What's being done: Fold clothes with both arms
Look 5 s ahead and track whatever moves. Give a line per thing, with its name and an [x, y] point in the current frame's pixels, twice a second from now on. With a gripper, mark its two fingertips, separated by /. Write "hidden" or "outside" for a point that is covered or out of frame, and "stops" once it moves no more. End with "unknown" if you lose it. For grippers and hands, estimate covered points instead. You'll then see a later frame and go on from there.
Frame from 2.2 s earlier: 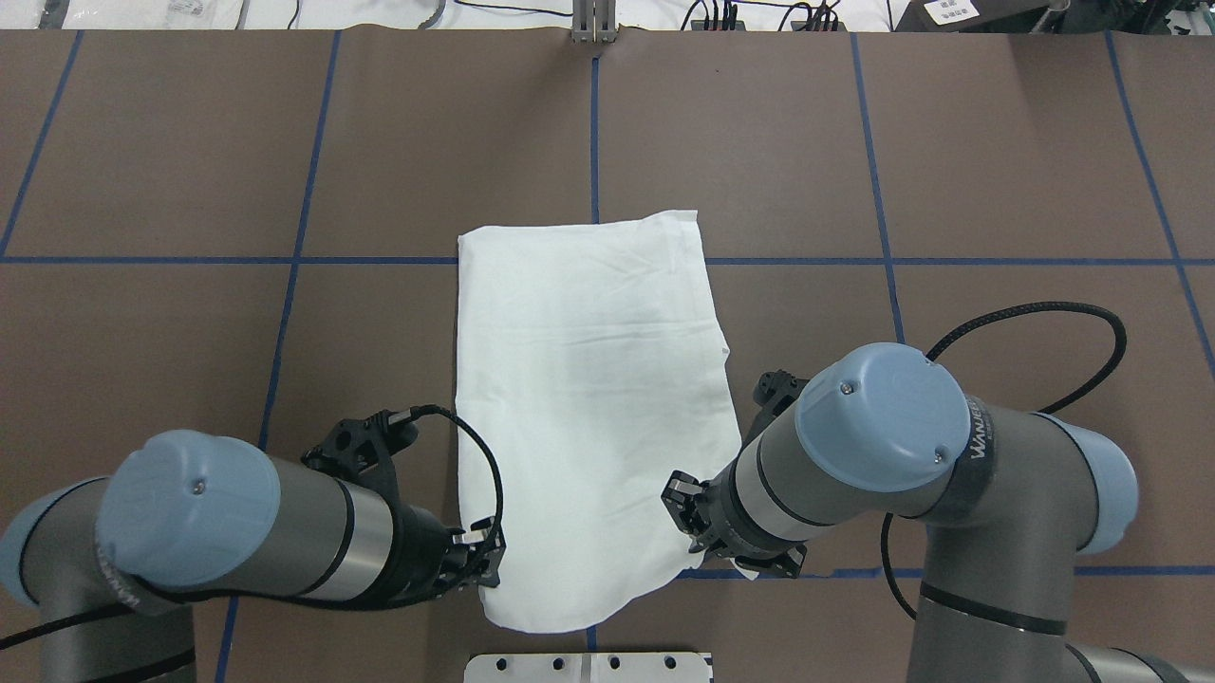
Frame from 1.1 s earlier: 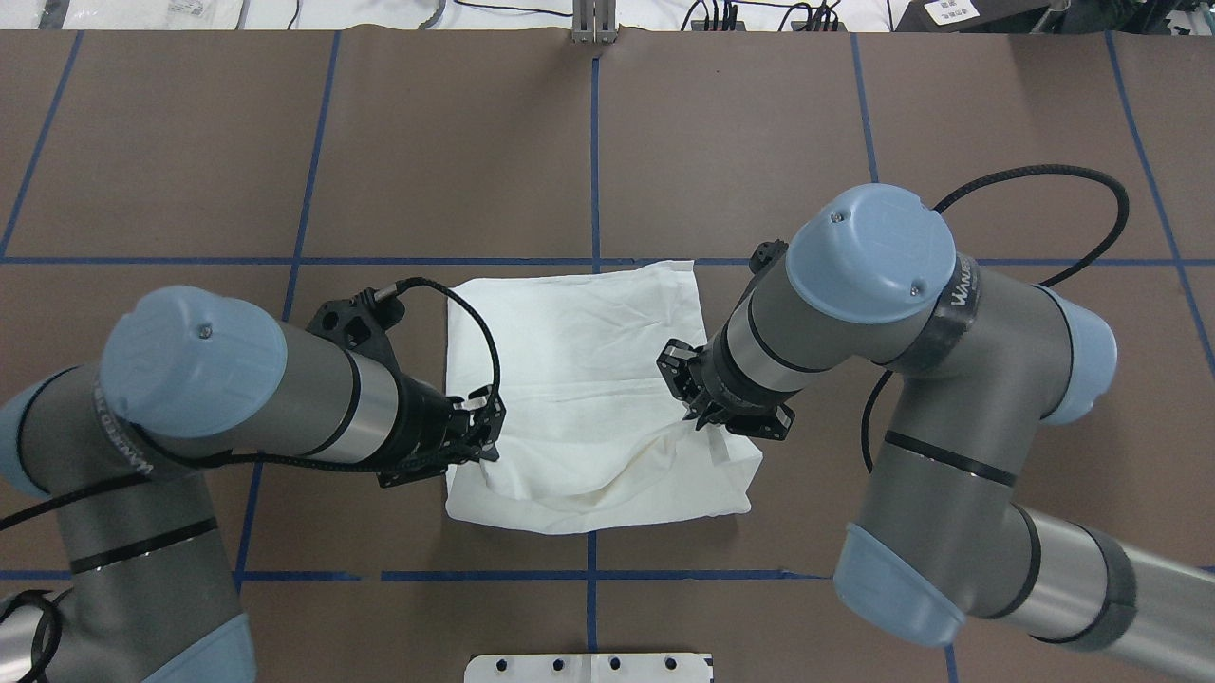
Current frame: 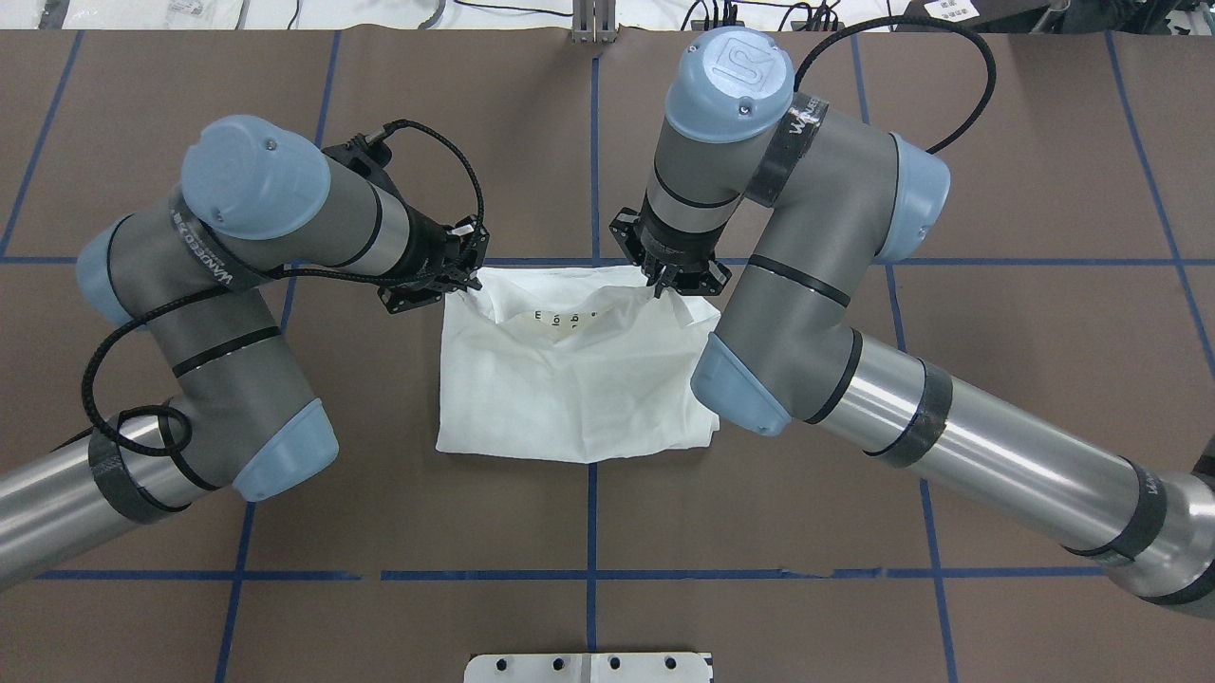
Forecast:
white garment: [577, 364] [575, 357] [575, 343] stops
robot's left gripper: [475, 286]/[476, 285] [481, 269]/[482, 268] [469, 262]/[484, 251] [431, 267]/[488, 221] [396, 241]/[455, 194] [351, 247]/[415, 207] stops
robot's right gripper: [653, 288]/[657, 291] [650, 265]/[654, 267] [639, 246]/[661, 260] [626, 213]/[688, 255] [629, 209]/[692, 244] [625, 211]/[684, 242] [615, 241]/[663, 268] [632, 260]/[655, 274] [644, 245]/[665, 258] [654, 251]/[659, 253] [669, 243]/[672, 245]

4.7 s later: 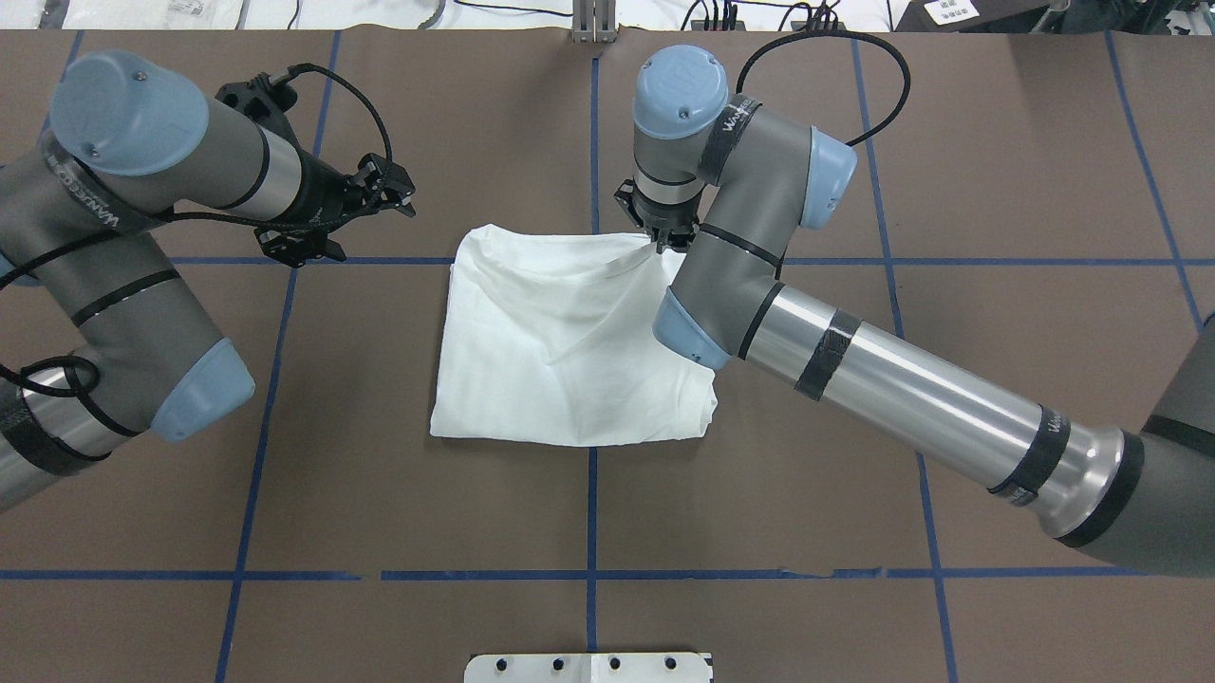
robot's left gripper: [345, 251]/[408, 211] [345, 252]/[409, 212] [346, 251]/[409, 212] [346, 251]/[409, 212] [346, 251]/[409, 211] [346, 250]/[409, 211] [318, 231]/[384, 194] [128, 186]/[204, 170] outside outside outside
robot's right gripper: [659, 246]/[661, 248] [679, 250]/[681, 251] [701, 282]/[703, 284] [705, 260]/[707, 262] [708, 243]/[711, 245] [701, 214]/[748, 238] [766, 159]/[831, 182] [988, 129]/[1066, 137] [1208, 162]/outside outside outside

